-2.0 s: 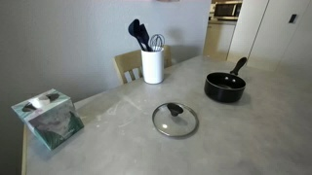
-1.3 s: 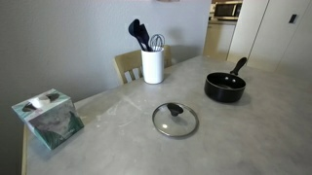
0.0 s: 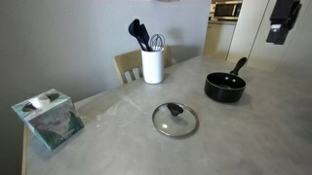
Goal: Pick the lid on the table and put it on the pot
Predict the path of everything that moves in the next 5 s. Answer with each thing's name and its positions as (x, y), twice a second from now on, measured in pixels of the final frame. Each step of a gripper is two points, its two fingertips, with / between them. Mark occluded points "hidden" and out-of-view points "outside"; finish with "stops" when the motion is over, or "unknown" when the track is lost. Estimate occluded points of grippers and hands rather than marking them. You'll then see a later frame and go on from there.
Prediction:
gripper: (279, 43)/(274, 41) (233, 62)/(227, 64) (234, 65)/(226, 67) (207, 80)/(196, 87) (198, 86)/(186, 93) (197, 86)/(186, 96) (185, 93)/(174, 103) (169, 108)/(158, 123) (168, 111)/(157, 129) (167, 101)/(156, 117) (179, 92)/(170, 104)

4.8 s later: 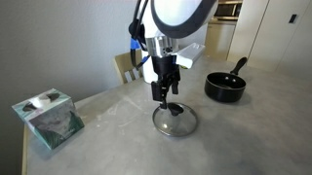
glass lid with black knob: (175, 119) (175, 119) (175, 119) (175, 119) (175, 119) (175, 119) (175, 119) (175, 119) (176, 118) (177, 114) (179, 103)
gripper: (174, 95)/(164, 108) (181, 90)/(173, 101) (178, 96)/(169, 106) (182, 102)/(172, 112) (182, 108)/(172, 119) (184, 107)/(174, 120) (182, 107)/(172, 122) (180, 104)/(171, 117) (178, 108)/(173, 115) (181, 108)/(177, 114) (179, 93)/(174, 98)

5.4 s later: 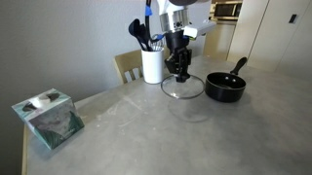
glass lid with black knob: (183, 87) (198, 77) (213, 67) (219, 70) (226, 73) (232, 77) (234, 80) (236, 78) (236, 78) (236, 79) (231, 78)
gripper: (185, 78)/(180, 82) (196, 66)/(192, 69) (212, 61)/(212, 64) (226, 64)/(229, 66) (227, 65)/(232, 67) (228, 69)/(235, 71) (230, 70)/(237, 73) (232, 69)/(239, 72) (233, 67)/(239, 70) (233, 68)/(239, 72) (225, 73)/(231, 76)

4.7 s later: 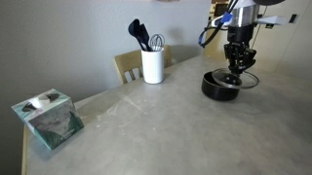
glass lid with black knob: (235, 79) (229, 78) (222, 78) (220, 77) (221, 78) (222, 78) (222, 78) (222, 78) (224, 79) stops
gripper: (232, 70)/(238, 73) (222, 72)/(227, 76) (217, 69)/(221, 73) (219, 70)/(223, 73) (219, 70)/(223, 73) (220, 70)/(224, 73) (220, 70)/(224, 73) (220, 70)/(224, 73) (223, 72)/(228, 75) (224, 73)/(230, 77) (221, 70)/(233, 77)

